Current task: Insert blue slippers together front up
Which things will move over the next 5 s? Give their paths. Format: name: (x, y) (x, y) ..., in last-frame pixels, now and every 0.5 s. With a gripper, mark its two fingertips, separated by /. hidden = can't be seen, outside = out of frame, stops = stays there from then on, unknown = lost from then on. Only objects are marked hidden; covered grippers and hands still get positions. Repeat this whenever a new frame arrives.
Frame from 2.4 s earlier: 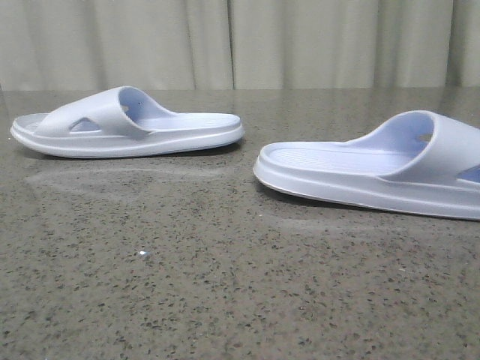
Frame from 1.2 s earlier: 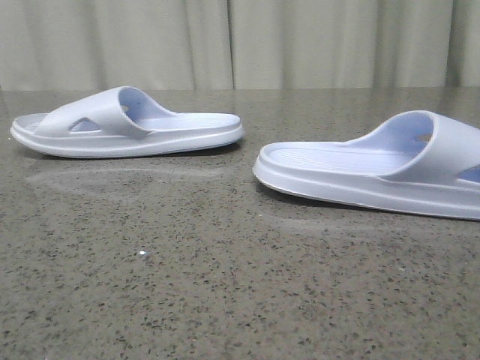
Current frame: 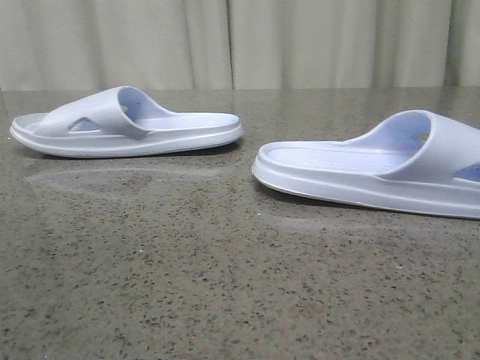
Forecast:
pale blue slipper: (126, 129) (126, 129) (126, 129) (126, 129) (126, 129) (126, 129) (126, 129) (126, 121) (112, 82) (99, 42) (119, 26)
pale blue slipper: (399, 171) (399, 171) (394, 171) (388, 170) (384, 171) (381, 172) (379, 173) (373, 159) (345, 94) (317, 29) (278, 16)
left gripper: outside outside outside outside outside outside (41, 105)/(15, 131) (48, 118)/(26, 131) outside outside outside

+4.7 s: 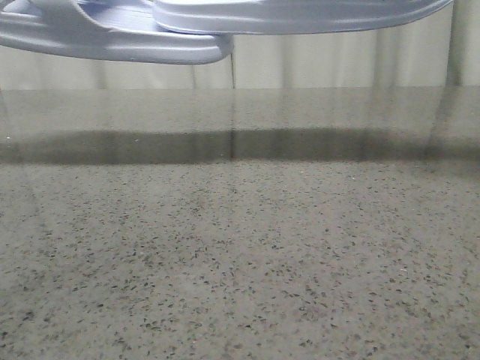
pale blue slipper: (94, 26) (127, 29) (126, 42) (118, 46) (117, 43) (138, 86) (149, 116) (150, 129) stops
pale blue slipper: (306, 3) (266, 24) (246, 41) (213, 51) (210, 45) (235, 85) (240, 100) (234, 98) stops
left gripper: outside outside outside outside outside (74, 53)/(51, 66) (71, 56)/(44, 76) (67, 58)/(37, 85) outside outside outside
right gripper: outside (376, 33)/(389, 45) (343, 51)/(354, 63) (299, 57)/(311, 69) (295, 47)/(307, 67) (345, 31)/(355, 54) (366, 28)/(373, 48) (367, 31)/(373, 48) outside outside outside

